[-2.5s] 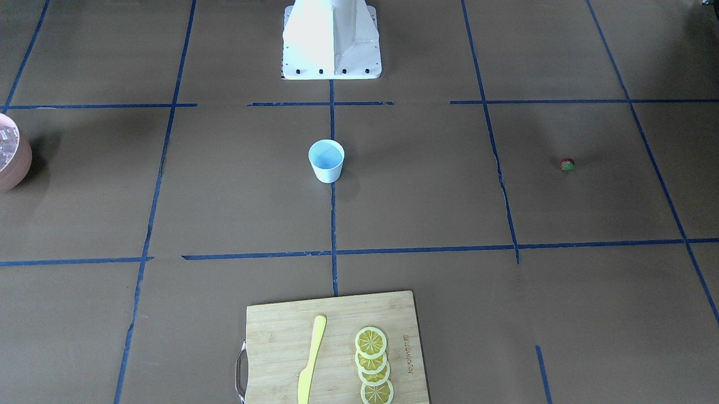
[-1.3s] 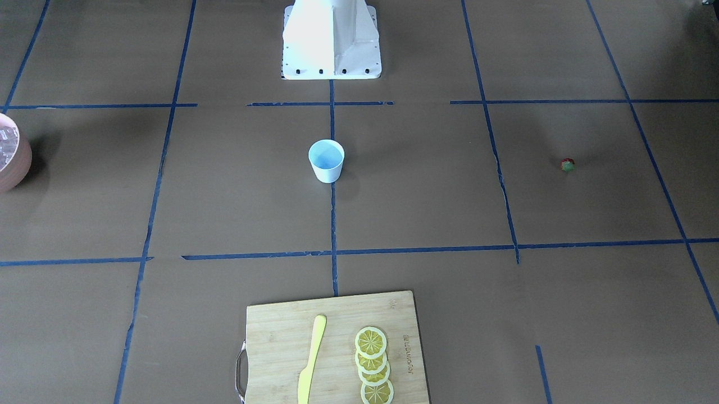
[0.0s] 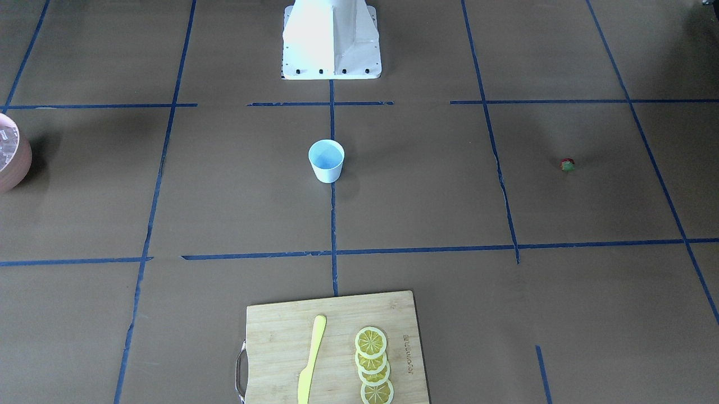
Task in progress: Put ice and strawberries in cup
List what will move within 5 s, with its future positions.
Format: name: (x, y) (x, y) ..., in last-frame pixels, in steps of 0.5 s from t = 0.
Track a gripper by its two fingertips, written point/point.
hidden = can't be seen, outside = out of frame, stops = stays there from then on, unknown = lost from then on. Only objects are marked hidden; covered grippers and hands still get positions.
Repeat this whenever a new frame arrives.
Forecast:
clear ice cube: hidden hidden hidden hidden hidden hidden hidden hidden (33, 196) (155, 178) (277, 161)
robot's right gripper: outside outside outside outside outside outside outside outside (46, 198)/(34, 202) (186, 200)/(175, 202) (301, 167)/(290, 168)

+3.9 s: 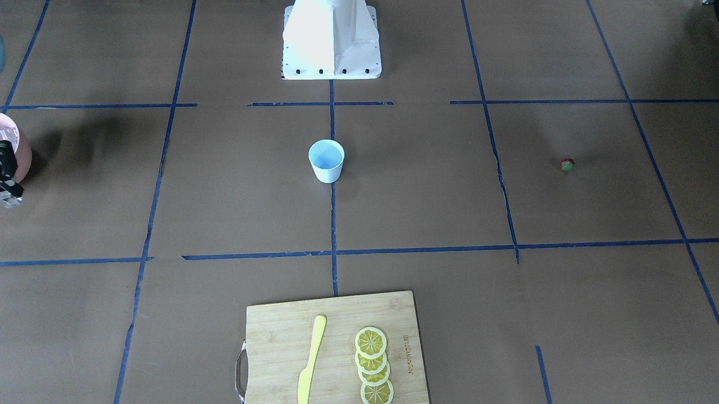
clear ice cube: (10, 200) (132, 182) (254, 164) (319, 157) (325, 162) stops
robot's right gripper: (21, 195)/(9, 198) (159, 203)/(148, 205) (284, 173)/(273, 174) (335, 154)/(324, 154) (336, 152)/(321, 153) (348, 147)/(307, 148) (308, 158)/(263, 161) (188, 154)/(140, 164) (67, 143)/(16, 160) outside outside

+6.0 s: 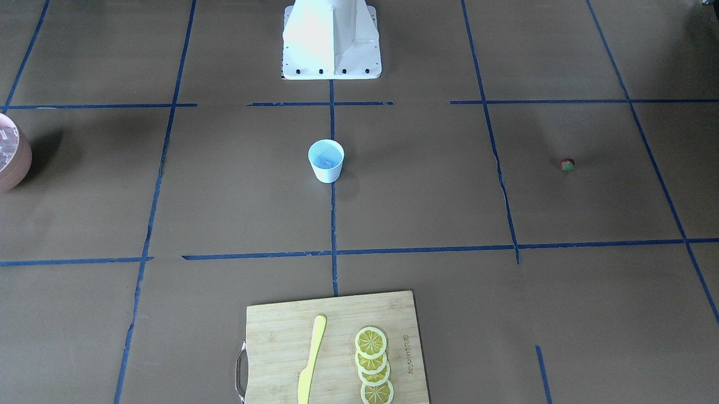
clear ice cube: hidden hidden hidden hidden hidden hidden hidden hidden hidden (179, 170) (258, 158)
robot's right gripper: outside outside outside outside outside outside outside outside (60, 170)/(45, 173) (207, 172)/(194, 172) (309, 154)/(296, 153)

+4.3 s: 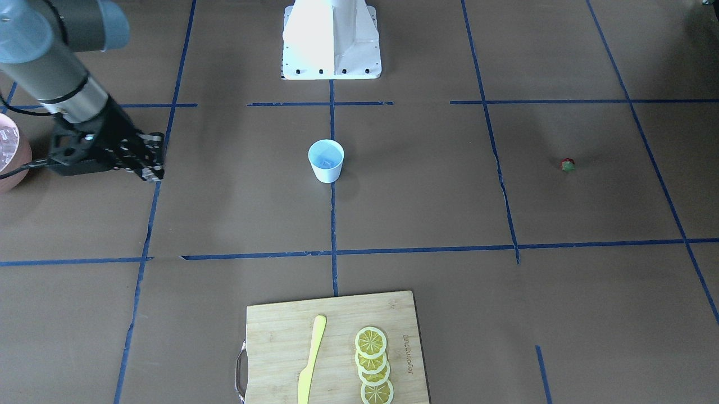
clear ice cube: (151, 174) (230, 162) (310, 150) (328, 155) (327, 165) stops
robot's right gripper: (159, 176)/(146, 178) (279, 157)/(266, 156) (334, 154)/(321, 152) (337, 152)/(324, 151) (347, 150)/(307, 147) (301, 156)/(256, 156) (193, 152)/(146, 158) (78, 143)/(29, 153) outside outside outside

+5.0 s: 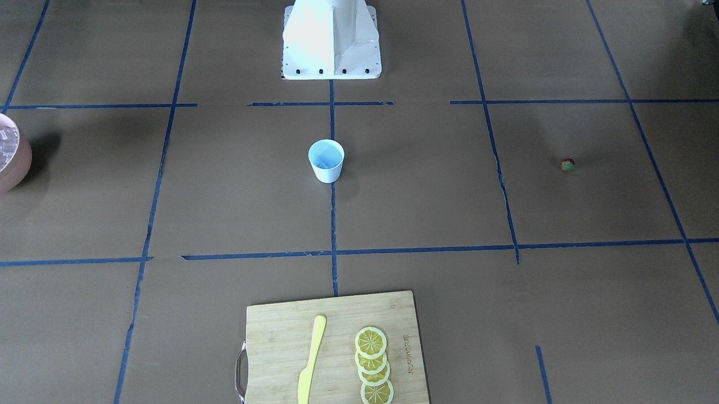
clear ice cube: hidden hidden hidden hidden hidden hidden hidden (94, 193) (197, 176) (301, 158) (320, 153)
robot's right gripper: outside outside outside outside outside outside outside (120, 199)/(109, 202) (266, 187)/(255, 188) (329, 163)/(319, 163) (326, 158)/(316, 157)

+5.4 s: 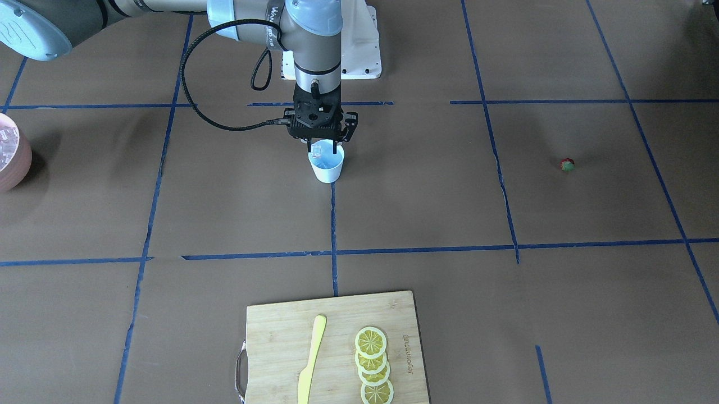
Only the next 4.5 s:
robot's left gripper: outside outside outside outside outside outside/(699, 172) outside/(678, 175) (656, 163)/(615, 161) (609, 161)/(571, 158) (600, 163)/(565, 160)
robot's right gripper: (335, 153)/(313, 152) (348, 147)/(306, 145) (354, 144)/(312, 142) (306, 177)/(260, 178) (148, 220)/(92, 230) outside outside outside stops

